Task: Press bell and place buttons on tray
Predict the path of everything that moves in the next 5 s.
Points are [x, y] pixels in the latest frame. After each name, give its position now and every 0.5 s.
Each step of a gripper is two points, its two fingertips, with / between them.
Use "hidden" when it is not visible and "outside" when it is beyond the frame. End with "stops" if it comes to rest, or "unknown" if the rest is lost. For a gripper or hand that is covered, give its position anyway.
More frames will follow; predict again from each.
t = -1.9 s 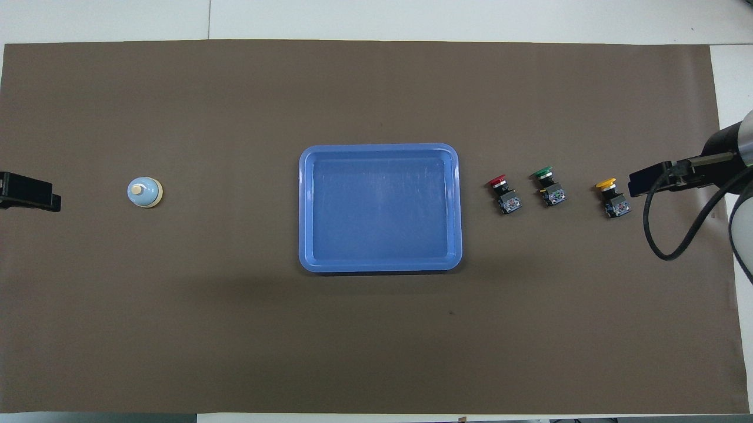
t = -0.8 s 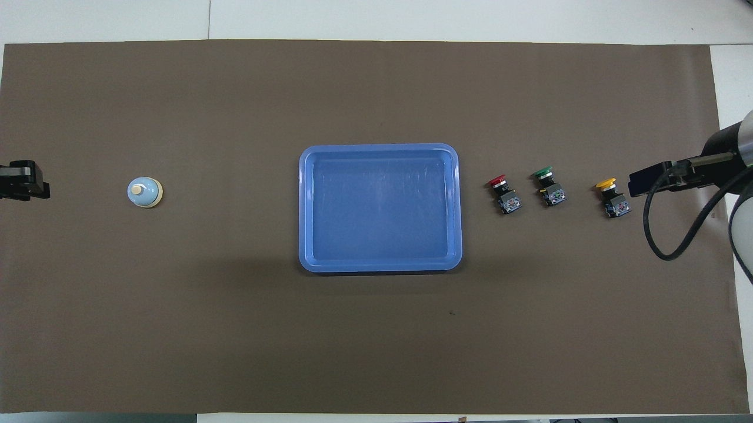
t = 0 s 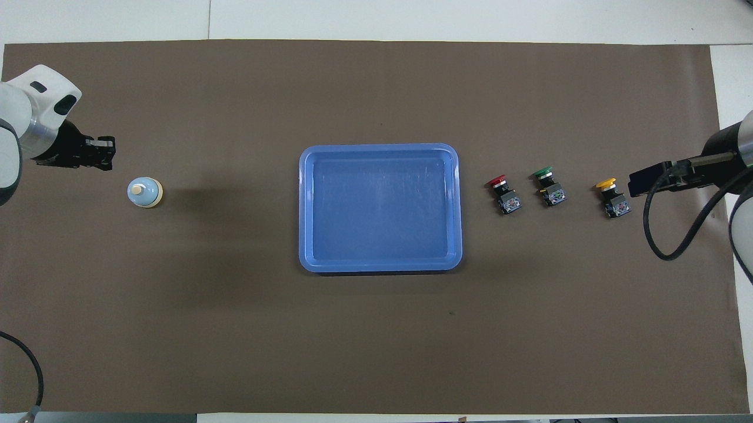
robot's left gripper: [106, 164]/[105, 164] [128, 179]/[128, 180] [137, 188]/[136, 188] [123, 183]/[118, 183] [83, 166]/[30, 174] [64, 194]/outside [97, 212]/[31, 215] [82, 204]/[16, 208] stops
robot's right gripper: [696, 180]/[634, 189] [696, 180]/[634, 189] [696, 180]/[634, 189] [696, 180]/[634, 189] [696, 180]/[634, 189] [696, 180]/[634, 189] [696, 180]/[634, 189] [696, 180]/[634, 189] [696, 180]/[634, 189] [694, 180]/[632, 189] [667, 161]/[614, 181]

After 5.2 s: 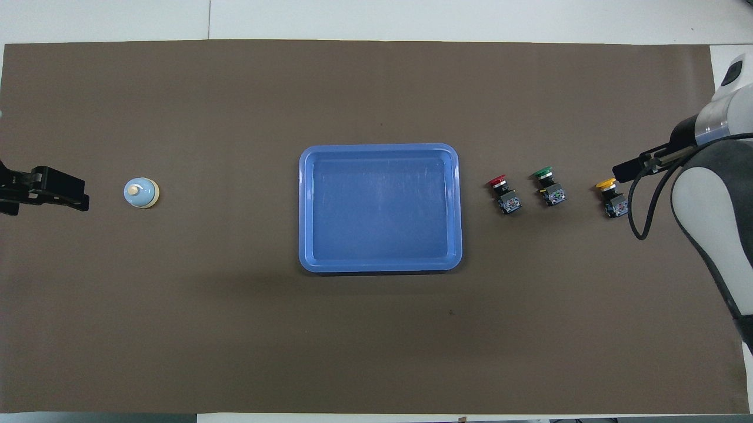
yellow push button: [612, 197] [612, 197] [612, 197] [598, 196] [525, 188] hidden hidden [413, 208] stops
robot's right gripper: [667, 152]/[618, 171] [644, 179]/[604, 195] [629, 198]/[597, 210] [611, 196]/[595, 203] [513, 197]/[494, 203] [435, 215]/[416, 216] [425, 213]/[407, 212] [441, 206]/[399, 206] [525, 163]/[486, 182] [511, 181]/[478, 203] [510, 191]/[491, 203]

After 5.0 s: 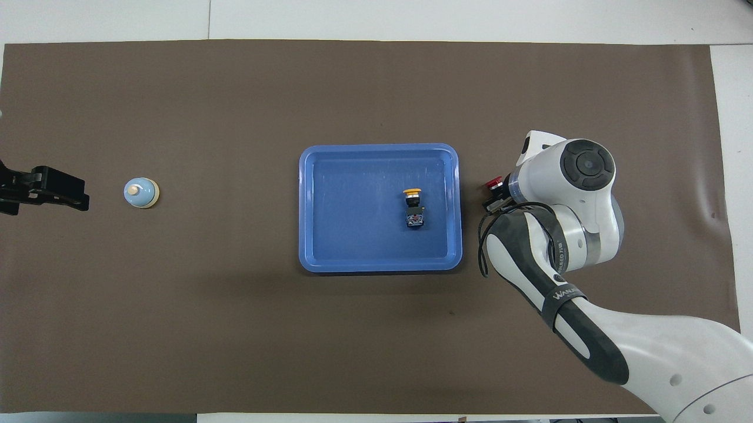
red push button: [502, 195] [499, 186] hidden hidden hidden hidden [367, 204] stops
robot's right gripper: [510, 191]/[490, 203] [508, 184]/[491, 193] [417, 198]/[396, 202] [375, 195]/[355, 195] [378, 207]/[360, 205] [381, 208]/[349, 205] [463, 151]/[419, 161] [534, 138]/[498, 160] [555, 164]/[522, 185] [559, 177]/[532, 193] [542, 181]/[527, 190]

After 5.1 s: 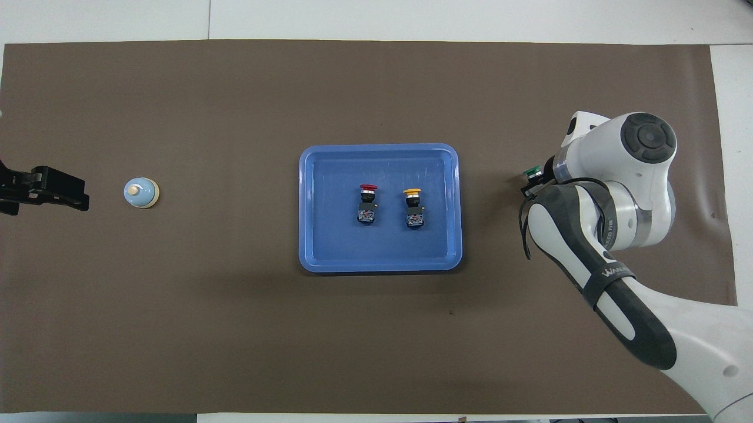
green push button: [540, 184] hidden hidden hidden hidden hidden [337, 204] stops
robot's right gripper: [530, 182]/[514, 190] [412, 198]/[391, 200] [358, 203]/[340, 202] [335, 206]/[317, 206] [345, 202]/[321, 201] [378, 191]/[334, 192] [564, 158]/[508, 171] [661, 210]/[600, 220] [689, 214]/[627, 220] [710, 205]/[645, 210] [708, 200]/[644, 205]

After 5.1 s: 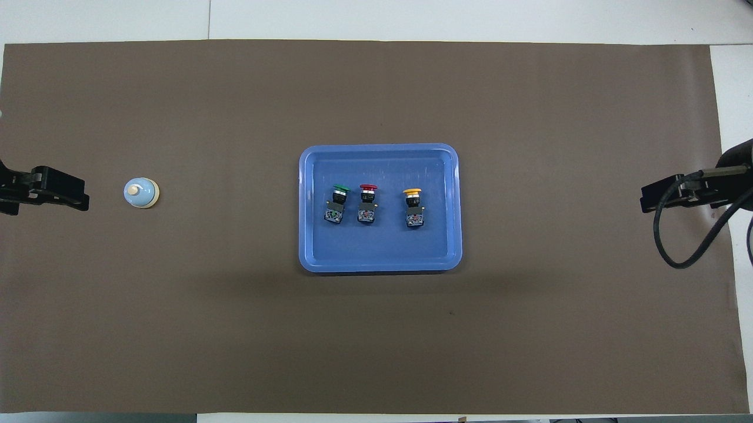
robot's left gripper: [81, 203]/[15, 208] [81, 203]/[15, 208] [81, 203]/[15, 208] [81, 203]/[15, 208] [81, 202]/[15, 207] [64, 198]/[17, 203] [69, 197]/[68, 197] [116, 190]/[116, 190] [125, 192]/[124, 192] [129, 193]/[128, 193] [124, 196]/[111, 197]
robot's right gripper: [711, 200]/[646, 205] [727, 201]/[662, 203] stops

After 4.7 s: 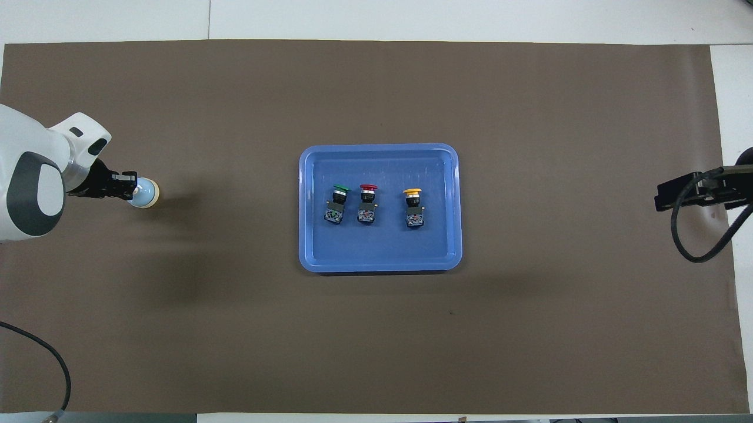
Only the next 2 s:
robot's left gripper: [128, 194]/[127, 194] [121, 204]/[89, 206] [82, 219]/[19, 218] [84, 217]/[21, 210] [82, 215]/[18, 208]

